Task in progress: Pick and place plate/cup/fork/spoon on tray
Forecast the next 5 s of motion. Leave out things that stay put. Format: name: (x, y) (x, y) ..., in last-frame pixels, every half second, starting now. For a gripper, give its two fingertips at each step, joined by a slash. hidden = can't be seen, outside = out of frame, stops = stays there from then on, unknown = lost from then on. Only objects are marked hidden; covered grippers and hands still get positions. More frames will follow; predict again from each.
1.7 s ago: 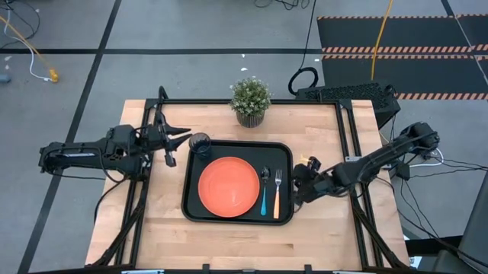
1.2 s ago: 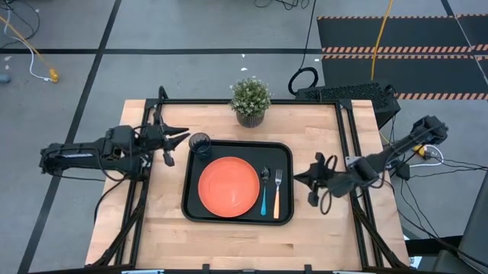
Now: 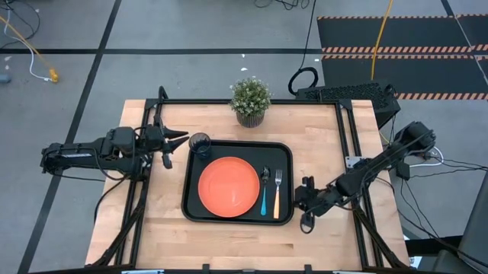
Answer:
robot's left gripper: (189, 134)/(190, 138) (189, 134)/(190, 137) (189, 134)/(190, 137) (189, 134)/(190, 137) (189, 134)/(190, 138) (189, 134)/(190, 138) (189, 134)/(190, 138) (189, 134)/(190, 138) (191, 142)/(191, 146) (183, 146)/(183, 151) (185, 149)/(184, 153)
robot's right gripper: (290, 206)/(290, 206) (290, 204)/(290, 204) (291, 202)/(291, 202) (290, 205)/(290, 205) (291, 214)/(291, 214) (291, 213)/(291, 213) (295, 207)/(295, 207) (295, 206)/(295, 206) (293, 195)/(293, 195) (299, 190)/(299, 190) (301, 185)/(301, 185)

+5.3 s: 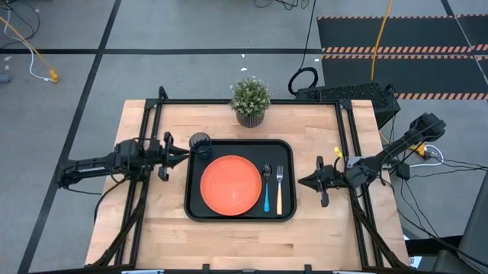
robot's right gripper: (299, 181)/(299, 181) (297, 174)/(297, 174) (296, 178)/(296, 178) (295, 170)/(295, 170) (299, 169)/(299, 169) (302, 168)/(302, 168) stops

